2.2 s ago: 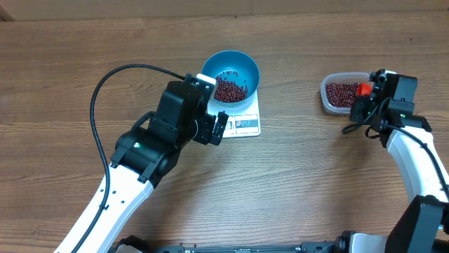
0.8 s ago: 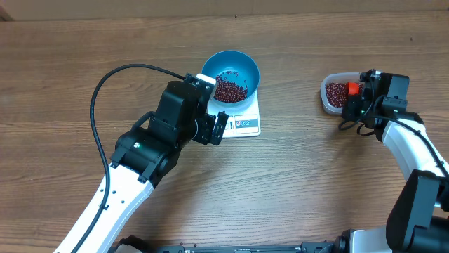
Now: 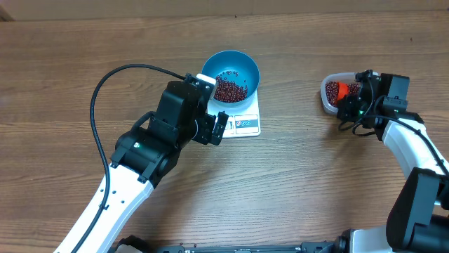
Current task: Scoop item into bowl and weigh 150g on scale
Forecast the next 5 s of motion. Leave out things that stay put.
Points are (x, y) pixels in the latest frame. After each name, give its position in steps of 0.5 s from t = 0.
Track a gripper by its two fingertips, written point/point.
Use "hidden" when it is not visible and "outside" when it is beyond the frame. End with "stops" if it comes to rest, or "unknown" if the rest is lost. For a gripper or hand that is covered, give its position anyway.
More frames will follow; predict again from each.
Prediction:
orange measuring scoop: (342, 92) (340, 93) (341, 94) (345, 94) (351, 94) (344, 90) (334, 86) (311, 80) (281, 72) (261, 68) (244, 64)
robot's right gripper: (338, 104)/(338, 104) (336, 104)/(336, 104) (340, 105)/(340, 105) (339, 104)/(339, 104) (352, 103)/(352, 103) (357, 100)/(357, 100) (348, 97)/(348, 97) (322, 91)/(322, 91) (292, 80)/(292, 80) (268, 80)/(268, 80) (250, 77)/(250, 77)

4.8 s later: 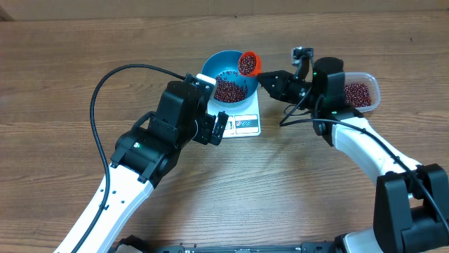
orange measuring scoop: (250, 65) (238, 63) (240, 60) (240, 60) (240, 61) (240, 62) (240, 65) (239, 65) (236, 63) (246, 61) (310, 66)
robot's right gripper: (259, 77)/(259, 77) (248, 76)/(248, 76) (249, 75)/(249, 75) (249, 75)/(249, 75) (250, 76)/(250, 76) (250, 77)/(250, 77) (250, 81)/(250, 81) (250, 81)/(250, 81) (248, 78)/(248, 78) (255, 77)/(255, 77) (319, 84)/(319, 84)

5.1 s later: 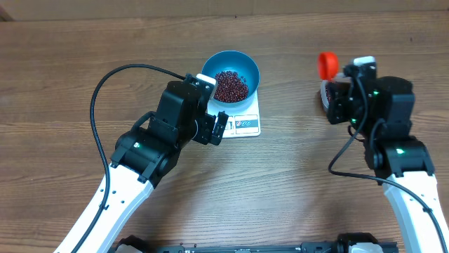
orange measuring scoop: (328, 67) (352, 80) (351, 88) (353, 90) (349, 90) (345, 90) (340, 90) (340, 93) (347, 95) (350, 91) (342, 85)
robot's right gripper: (334, 87)/(334, 87) (353, 96)/(353, 96) (347, 103)/(347, 103) (353, 103)/(353, 103) (352, 102)/(352, 102) (343, 104)/(343, 104) (334, 104)/(334, 104) (336, 104)/(336, 104) (348, 106)/(348, 106) (359, 102)/(359, 102) (353, 98)/(353, 98)

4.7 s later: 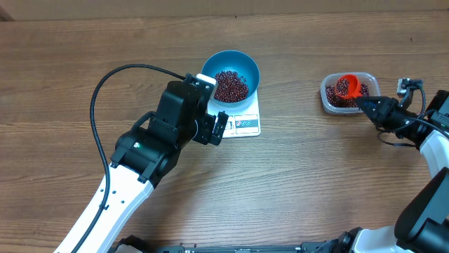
orange measuring scoop: (349, 87) (337, 83) (283, 79) (251, 74) (237, 64) (234, 62) (234, 61) (234, 61) (241, 60) (248, 59) (261, 57)
robot's right gripper: (356, 100)/(356, 100) (346, 97)/(346, 97) (293, 91)/(293, 91) (262, 85)/(262, 85) (248, 76)/(248, 76) (245, 76)/(245, 76) (246, 76)/(246, 76) (247, 76)/(247, 76) (247, 77)/(247, 77) (247, 77)/(247, 77) (274, 73)/(274, 73)

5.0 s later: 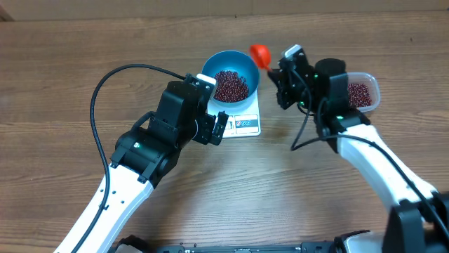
orange measuring scoop: (261, 57) (339, 63) hidden hidden hidden (335, 96) (334, 95) (339, 93) (350, 91) (346, 84) (314, 70)
robot's right gripper: (274, 73)/(274, 73) (340, 81)/(340, 81) (357, 98)/(357, 98) (355, 106)/(355, 106) (355, 111)/(355, 111) (340, 113)/(340, 113) (332, 112)/(332, 112) (338, 110)/(338, 110) (352, 107)/(352, 107) (356, 100)/(356, 100) (321, 87)/(321, 87)

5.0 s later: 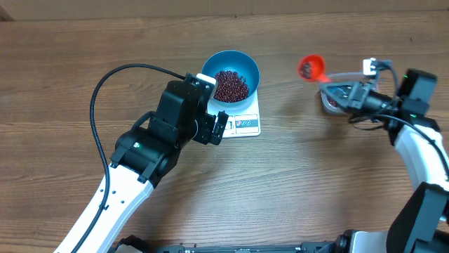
orange measuring scoop: (314, 70) (270, 66) (251, 60) (248, 57) (245, 58) (241, 59) stops
robot's right gripper: (321, 87)/(321, 87) (271, 84)/(271, 84) (257, 77)/(257, 77) (253, 76)/(253, 76) stops

